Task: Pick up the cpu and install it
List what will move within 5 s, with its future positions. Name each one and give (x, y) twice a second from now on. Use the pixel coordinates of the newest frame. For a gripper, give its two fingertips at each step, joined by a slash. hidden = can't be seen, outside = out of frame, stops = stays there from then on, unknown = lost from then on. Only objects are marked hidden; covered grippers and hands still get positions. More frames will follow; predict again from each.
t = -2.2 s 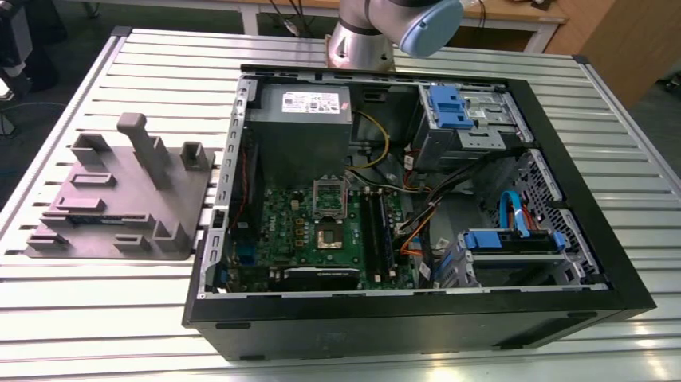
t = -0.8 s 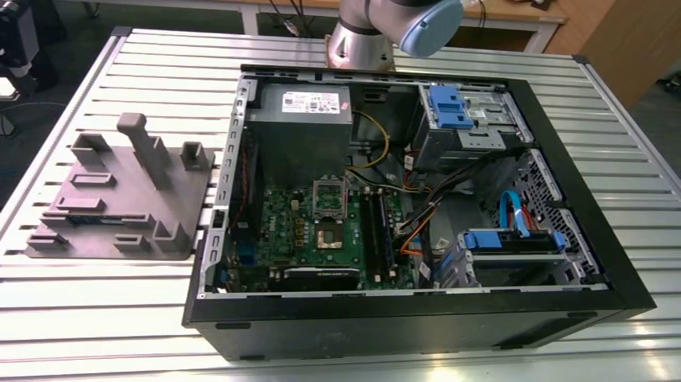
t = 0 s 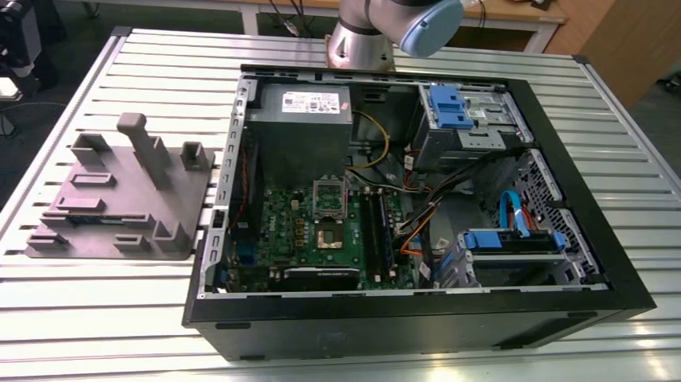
gripper: (37, 101)/(0, 100) (39, 101)/(2, 100) (40, 101)/(4, 100) (42, 101)/(5, 100) (44, 101)/(8, 100) (45, 101)/(9, 100) (47, 101)/(10, 100) stops

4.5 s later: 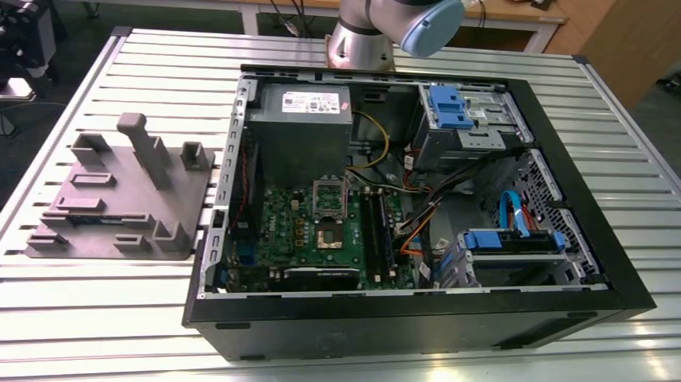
square silver CPU chip: (17, 88) (19, 88) (20, 88) (20, 88) (24, 88) (28, 89) (31, 89) (30, 87) (31, 85) (40, 86) (49, 86)
gripper: (49, 101)/(13, 100) (51, 101)/(15, 100) (51, 101)/(15, 100) (52, 101)/(16, 100) (61, 101)/(25, 100) (63, 101)/(26, 100) (63, 101)/(27, 100) (62, 99)/(26, 98) (61, 97)/(24, 95) (71, 97)/(34, 95) (79, 97)/(43, 96)

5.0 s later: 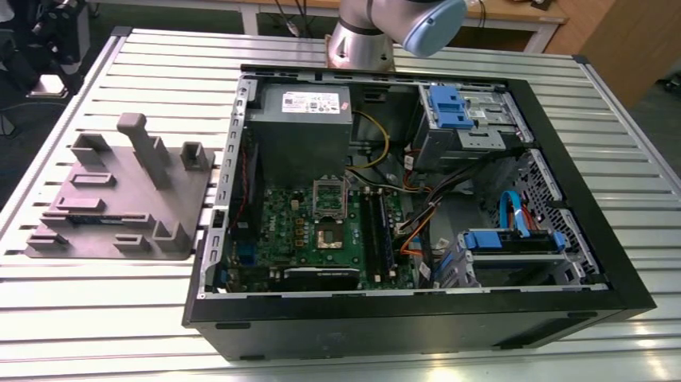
square silver CPU chip: (49, 86) (58, 86) (65, 86) (69, 86) (75, 87) (81, 87) (86, 87) (91, 87) (94, 87) (97, 87) (99, 87)
gripper: (79, 97)/(43, 96) (87, 97)/(50, 96) (93, 97)/(57, 96) (98, 97)/(62, 96) (103, 97)/(67, 96) (109, 97)/(73, 96) (114, 97)/(79, 96) (119, 97)/(83, 96) (123, 97)/(87, 96) stops

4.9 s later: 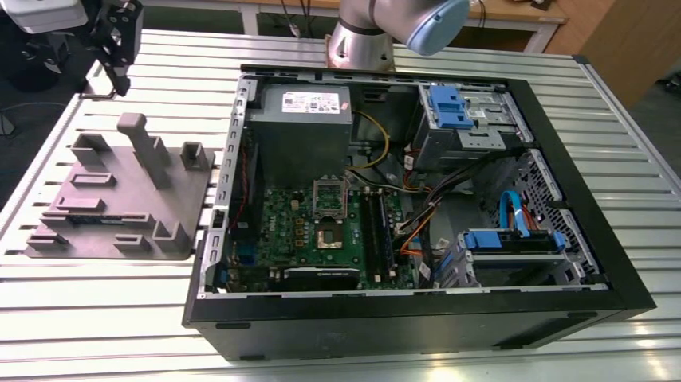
square silver CPU chip: (99, 87) (101, 87) (103, 88) (104, 88) (106, 88) (107, 88) (109, 88) (110, 88) stops
gripper: (125, 97)/(90, 96) (127, 97)/(92, 96) (129, 97)/(94, 96) (130, 97)/(95, 96) (132, 97)/(96, 96) (134, 97)/(98, 96) (135, 97)/(100, 96) (136, 97)/(101, 96) (139, 98)/(104, 96) stops

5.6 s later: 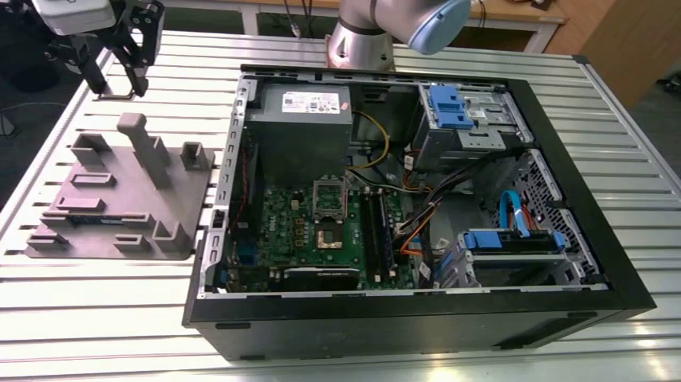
square silver CPU chip: (117, 88) (118, 88) (120, 88) (121, 88) (123, 88) (125, 88) (126, 88) (128, 88) (131, 88) (141, 89) (160, 90)
gripper: (143, 98)/(108, 96) (145, 98)/(110, 96) (146, 98)/(111, 96) (148, 98)/(113, 96) (150, 98)/(114, 96) (151, 98)/(116, 96) (152, 98)/(117, 96) (154, 98)/(119, 96) (156, 98)/(121, 97) (165, 98)/(130, 97) (184, 98)/(150, 97)

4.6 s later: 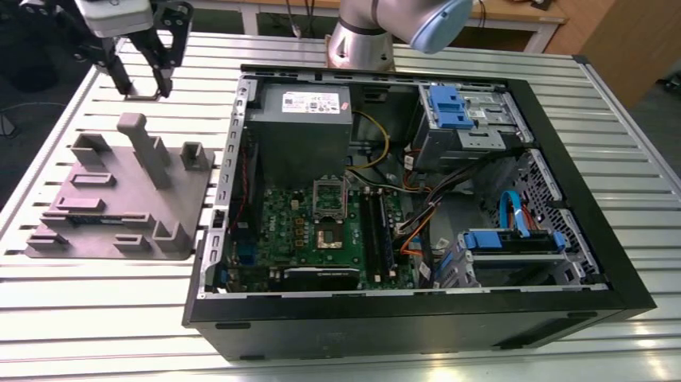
square silver CPU chip: (143, 89) (165, 90) (186, 91) (206, 92) (222, 96) (233, 104) (244, 112) (256, 120) (272, 124) (284, 126) (292, 127)
gripper: (168, 98)/(133, 97) (189, 98)/(154, 97) (209, 99)/(175, 97) (229, 99)/(196, 98) (244, 102)/(211, 100) (245, 114)/(211, 113) (256, 122)/(222, 121) (277, 126)/(243, 125) (293, 129)/(260, 128) (306, 131)/(273, 130) (310, 132)/(278, 132)

